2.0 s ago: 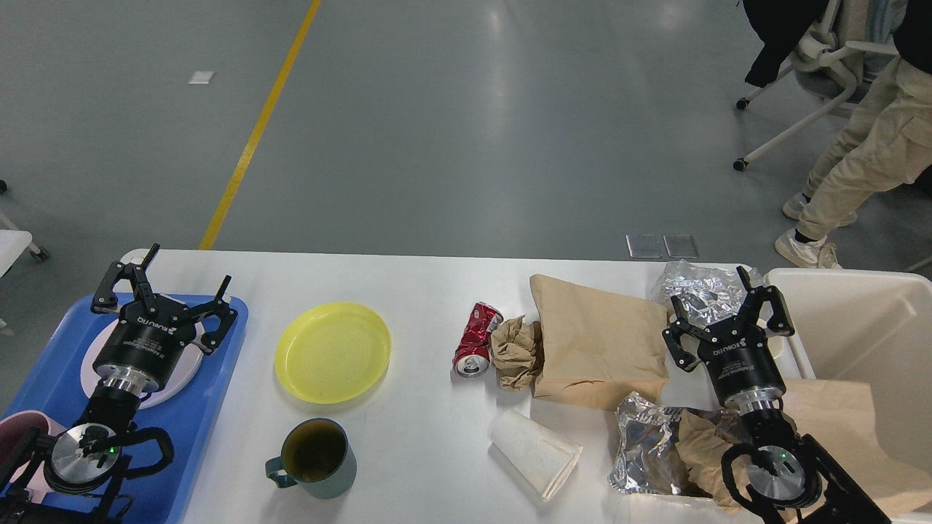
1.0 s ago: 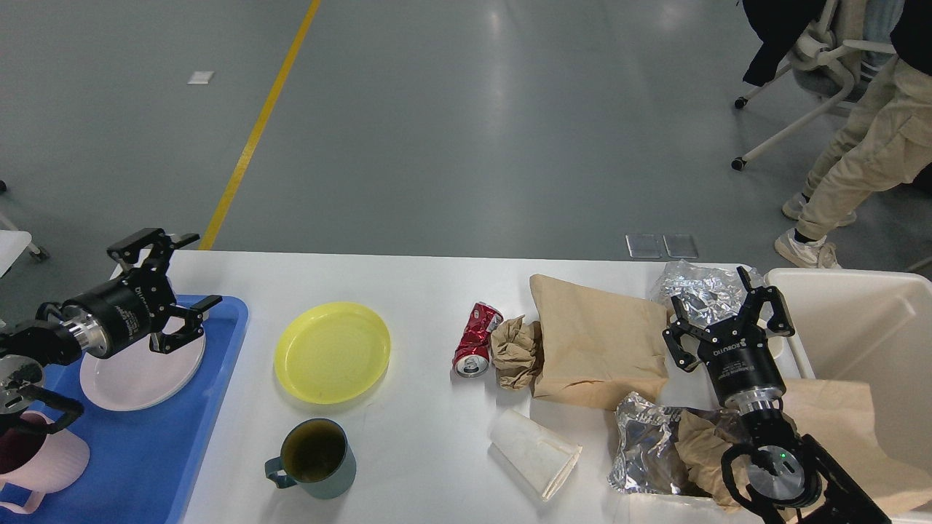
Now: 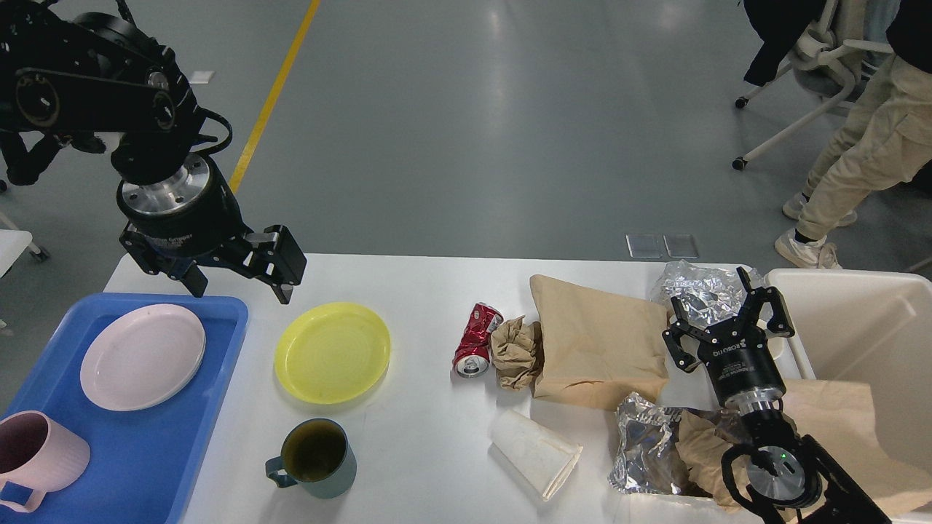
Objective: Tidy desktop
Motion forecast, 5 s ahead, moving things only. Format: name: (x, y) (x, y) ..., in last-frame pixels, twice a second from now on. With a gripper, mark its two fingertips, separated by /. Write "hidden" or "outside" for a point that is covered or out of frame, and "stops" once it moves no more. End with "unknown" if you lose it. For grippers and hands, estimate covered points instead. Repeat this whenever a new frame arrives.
dark green mug: (315, 457) (315, 457) (315, 457) (315, 457) (315, 457) (315, 457) (315, 450) (264, 390) (201, 361) (124, 408) (117, 435)
robot's left gripper: (285, 294)/(206, 286) (289, 316)/(200, 311) (285, 342)/(199, 342) (312, 437)/(247, 434) (312, 441)/(255, 437) (305, 451)/(297, 451) (293, 449)/(293, 449) (238, 386)/(238, 386) (176, 360)/(176, 360) (92, 412)/(92, 412) (95, 443)/(94, 443)

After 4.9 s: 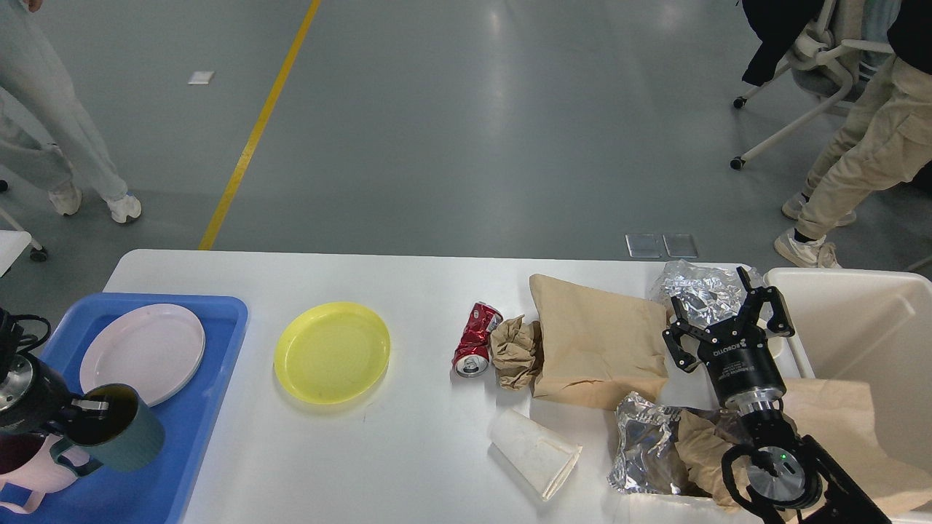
dark green mug: (115, 429) (123, 454) (140, 457) stops
robot's left gripper: (90, 435)/(89, 435) (98, 457)/(96, 457) (146, 451)/(83, 461) (140, 450)/(72, 463) (123, 388)/(47, 398) (292, 317)/(214, 316) (335, 315)/(255, 323) (330, 316)/(273, 347) (310, 363)/(271, 408) (312, 368)/(280, 413) (305, 379)/(289, 405)

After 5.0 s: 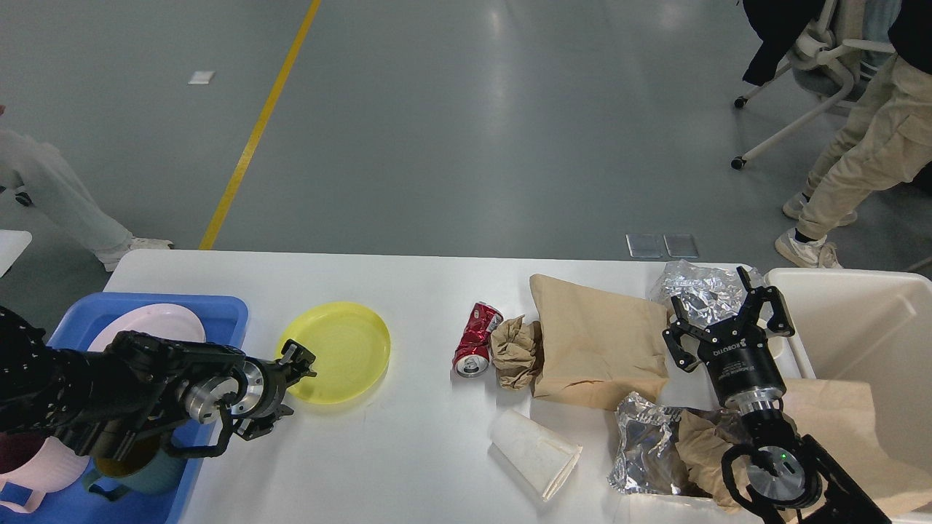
yellow plate: (333, 352) (333, 352) (333, 349) (335, 321) (315, 275) (235, 299) (155, 323) (137, 341) stops
robot's left gripper: (304, 381)/(289, 405) (297, 394)/(297, 394) (297, 394)/(297, 394) (286, 356)/(286, 356) (250, 319)/(250, 319) (116, 327)/(116, 327) (66, 376)/(65, 376) (88, 387)/(85, 390) (111, 369)/(69, 419) (110, 355)/(68, 407) (96, 363)/(62, 408)

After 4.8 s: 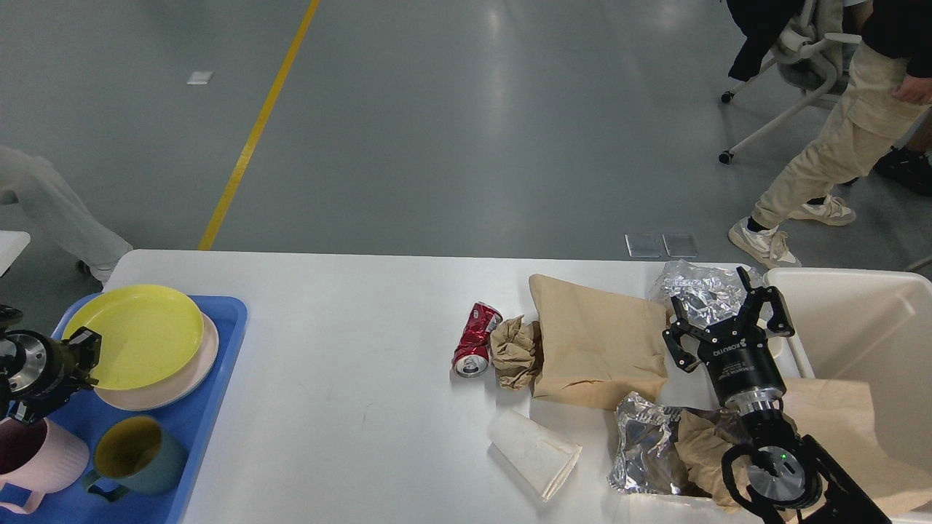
yellow plate: (134, 338) (148, 349) (156, 355) stops
robot's left gripper: (82, 386)/(82, 386) (91, 352)/(49, 406) (116, 276)/(95, 333) (164, 164)/(218, 204) (200, 242)/(261, 266) (183, 249)/(247, 264) (187, 224)/(252, 241) (170, 253)/(234, 272) stops

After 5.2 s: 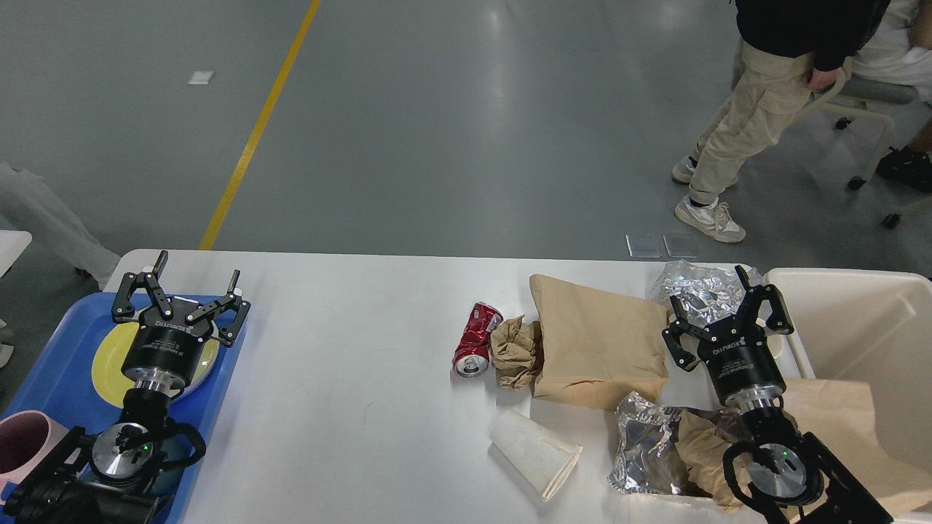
robot's right gripper: (735, 257)/(678, 287) (760, 240)/(705, 277) (756, 248)/(703, 286) (753, 240)/(700, 279) (783, 216)/(731, 258) (753, 212)/(761, 267) (734, 262)/(802, 271) (740, 358)/(823, 347) (765, 365)/(847, 361) (761, 422)/(837, 421) (753, 433)/(822, 435)

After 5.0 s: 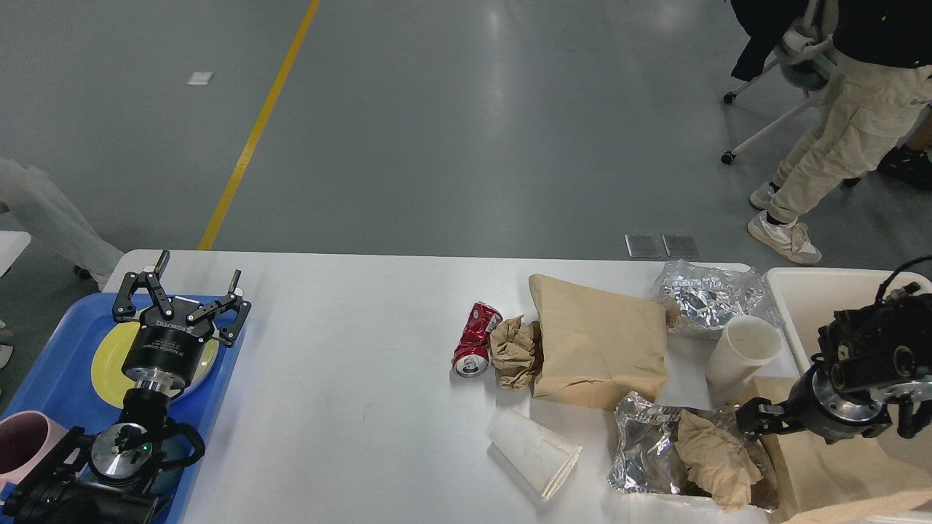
brown paper bag: (839, 453) (839, 453) (843, 459) (850, 466) (856, 466) (865, 449) (902, 400) (924, 386) (923, 398) (911, 402) (907, 428)
crumpled brown paper: (718, 458) (718, 458) (724, 460) (743, 466) (727, 466) stops
robot's right gripper: (753, 433)/(822, 435) (768, 429)/(837, 430) (776, 450)/(843, 456) (805, 459)/(805, 459) (811, 460)/(811, 460) (823, 436)/(823, 436) (912, 384)/(912, 384) outside (931, 383)/(931, 383) (907, 407)/(907, 407) (872, 419)/outside

